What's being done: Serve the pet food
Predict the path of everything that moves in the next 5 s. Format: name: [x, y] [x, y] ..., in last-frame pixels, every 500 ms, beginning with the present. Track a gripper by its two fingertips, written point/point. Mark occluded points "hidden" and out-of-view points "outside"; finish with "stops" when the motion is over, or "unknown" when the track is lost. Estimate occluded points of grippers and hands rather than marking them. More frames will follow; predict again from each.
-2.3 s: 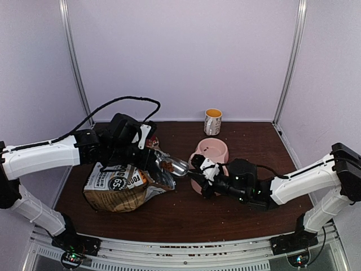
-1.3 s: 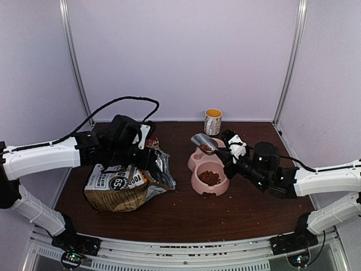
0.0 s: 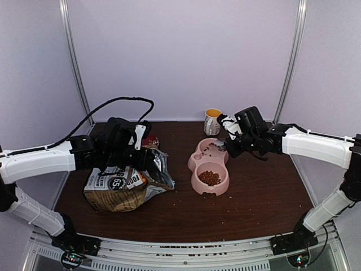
metal scoop: [221, 145] [221, 146] [221, 146] [215, 151] [201, 161] [182, 174] [174, 175] [170, 176] [164, 179] [160, 180] [161, 181]
robot's left gripper: [153, 157]/[153, 157] [153, 157]/[154, 157] [154, 157]/[154, 157] [156, 158]/[156, 158] [158, 159]/[158, 159] stops
robot's right gripper: [226, 144]/[227, 143] [226, 144]/[227, 143] [226, 144]/[227, 143] [226, 146]/[227, 145] [210, 162]/[210, 161] [189, 178]/[189, 177] [186, 175]/[186, 174] [184, 181]/[184, 180] [178, 183]/[178, 181] [165, 186]/[165, 185] [168, 187]/[168, 186]

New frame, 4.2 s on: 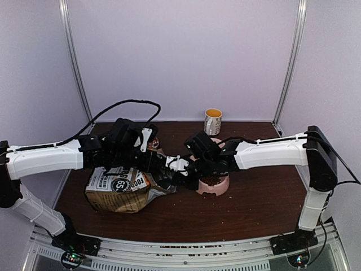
metal scoop: [160, 180] [161, 180] [162, 181] [164, 180] [169, 175] [175, 170] [181, 165] [198, 150] [207, 139] [222, 133] [224, 134]
robot's left gripper: [159, 162]/[159, 162] [159, 162]/[159, 162] [158, 161]/[158, 161] [156, 160]/[156, 160] [156, 159]/[156, 159] [156, 159]/[156, 159] [156, 158]/[156, 158] [156, 158]/[156, 158] [155, 159]/[155, 159] stops
robot's right gripper: [172, 184]/[172, 183] [164, 187]/[164, 186] [170, 187]/[171, 186] [175, 184]/[175, 182] [179, 176]/[179, 175] [186, 174]/[187, 172] [193, 171]/[194, 170] [207, 158]/[208, 157] [215, 145]/[216, 144] [230, 139]/[231, 138] [233, 135]/[234, 134]

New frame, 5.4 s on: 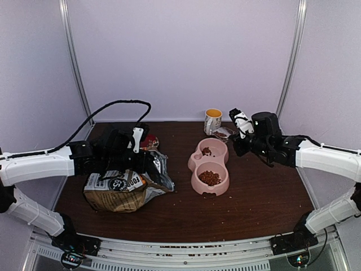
metal scoop: [225, 134] [225, 140] [225, 142] [226, 141] [226, 139] [224, 140] [221, 144] [222, 147] [240, 150] [248, 157] [247, 164]
robot's right gripper: [231, 137]/[232, 136] [231, 140]/[232, 139] [232, 142]/[233, 141] [233, 141]/[234, 140] [233, 137]/[234, 137] [228, 138]/[229, 138] [225, 141]/[226, 140] [224, 142]/[225, 142] [248, 146]/[249, 146] [251, 154]/[252, 153] [248, 165]/[251, 165]

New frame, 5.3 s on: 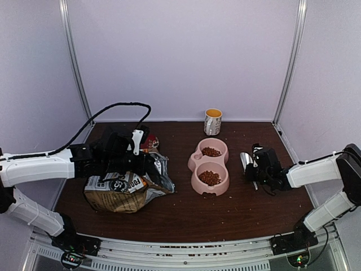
brown and white pet food bag: [127, 183] [126, 184] [125, 184] [124, 184] [124, 184] [124, 184] [124, 184] [128, 184] [142, 179] [149, 173] [149, 166]
robot's left gripper: [153, 160]/[153, 160] [152, 160]/[153, 160] [152, 162]/[152, 162] [152, 162]/[152, 162] [151, 162]/[151, 162] [151, 162]/[151, 162] [150, 163]/[150, 163] [151, 160]/[156, 162] [139, 146]/[150, 153] [132, 139]/[140, 152] [131, 154]/[138, 169]
robot's right gripper: [246, 169]/[250, 169] [242, 157]/[251, 156] [232, 142]/[250, 140] [201, 151]/[215, 147] [170, 168]/[180, 166] [157, 172]/[164, 172] [159, 172]/[159, 172] [166, 171]/[166, 171] [178, 167]/[178, 167] [189, 146]/[189, 146] [173, 131]/[173, 131]

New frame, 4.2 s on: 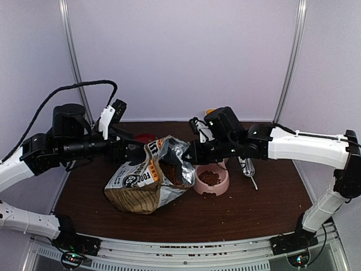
brown and white pet food bag: [149, 176] [149, 170] [149, 163] [149, 162] stops
robot's left gripper: [134, 137]/[144, 146] [128, 142]/[135, 157] [134, 160]/[141, 174] [138, 151]/[145, 163] [140, 154]/[144, 161] [142, 156]/[148, 167] [140, 154]/[146, 167] [140, 155]/[146, 167] [140, 152]/[148, 165] [145, 153]/[150, 159] [152, 155]/[152, 155]
robot's right gripper: [184, 156]/[184, 156] [182, 138]/[182, 138] [170, 128]/[170, 128] [170, 128]/[170, 128] [167, 127]/[167, 127] stops

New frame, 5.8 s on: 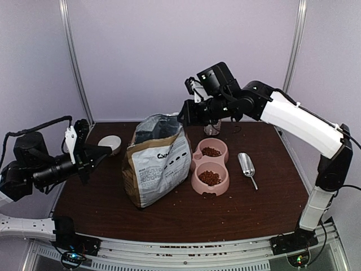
brown and white pet food bag: [157, 160] [157, 160] [157, 160] [157, 160] [158, 161] [158, 163] [159, 165] [161, 169] [162, 173] [159, 173] [154, 174]
robot's left gripper: [111, 150]/[111, 150] [114, 145]/[124, 164] [130, 146]/[141, 161] [137, 147]/[137, 148] [132, 153]/[132, 153] [134, 156]/[134, 156] [134, 158]/[134, 158] [122, 152]/[122, 153] [118, 145]/[118, 145] [122, 146]/[122, 146] [111, 149]/[111, 149]
robot's right gripper: [180, 118]/[185, 118] [189, 91]/[201, 90] [199, 110]/[209, 106] [199, 124]/[203, 113] [195, 135]/[195, 115] [187, 130]/[183, 111] [182, 130]/[180, 124] [185, 129]/[185, 129] [197, 144]/[197, 144] [206, 146]/[206, 142] [193, 137]/[194, 114]

